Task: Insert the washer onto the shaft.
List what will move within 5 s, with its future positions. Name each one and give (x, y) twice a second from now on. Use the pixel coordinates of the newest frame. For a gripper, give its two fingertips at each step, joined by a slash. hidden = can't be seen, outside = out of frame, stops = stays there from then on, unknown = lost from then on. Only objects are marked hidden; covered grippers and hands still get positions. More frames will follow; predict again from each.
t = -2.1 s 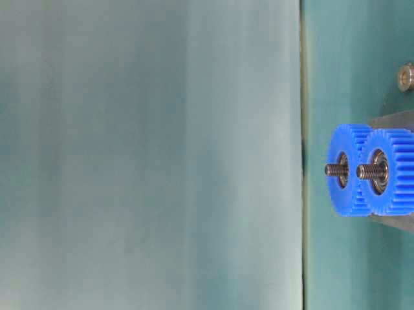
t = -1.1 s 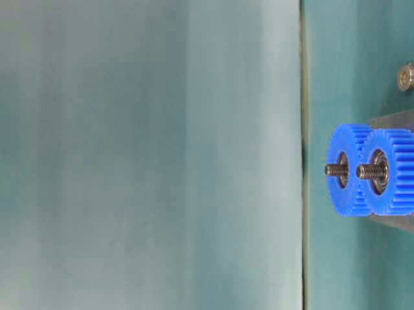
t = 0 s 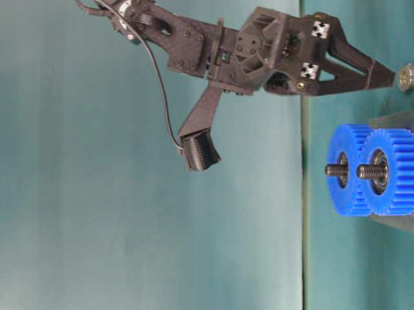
metal washer: (407, 77) (407, 77) (407, 77) (407, 77) (405, 73) (331, 98) (302, 143) (315, 170) (327, 172) (329, 173) (332, 169)
robot's right gripper: (391, 84)/(357, 85) (413, 85)/(375, 88) outside/(387, 86) outside/(398, 83) (406, 77)/(392, 79) (331, 92)/(321, 92) (305, 147)/(296, 145) (318, 180)/(308, 178) (328, 181)/(317, 178) (332, 179)/(321, 176) (332, 173)/(321, 171)

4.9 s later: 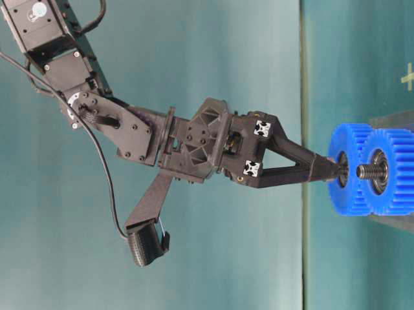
metal washer: (331, 169) (335, 170) (340, 170) (342, 170) (342, 170) (342, 170) (342, 170) (342, 170) (342, 170) (342, 170) hidden
metal washer: hidden hidden hidden hidden hidden hidden hidden hidden (390, 70) (339, 150) (347, 167)
robot's right gripper: (332, 173)/(321, 171) (334, 171)/(322, 169) (310, 164)/(289, 161) (351, 57)/(321, 74) outside/(412, 59) outside outside outside (406, 68)/(388, 73) (341, 159)/(326, 160) (353, 180)/(336, 180)

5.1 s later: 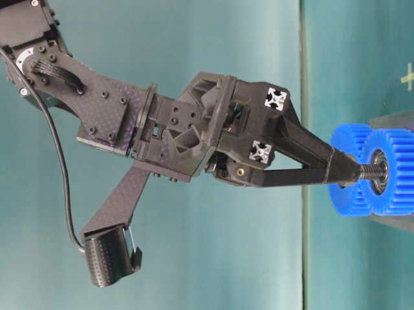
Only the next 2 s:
metal washer: (349, 170) (358, 171) (364, 171) (370, 171) (376, 172)
robot's right gripper: (354, 179)/(338, 179) (364, 179)/(346, 179) (368, 180)/(350, 180) (374, 180)/(342, 179) (353, 182)/(322, 181)

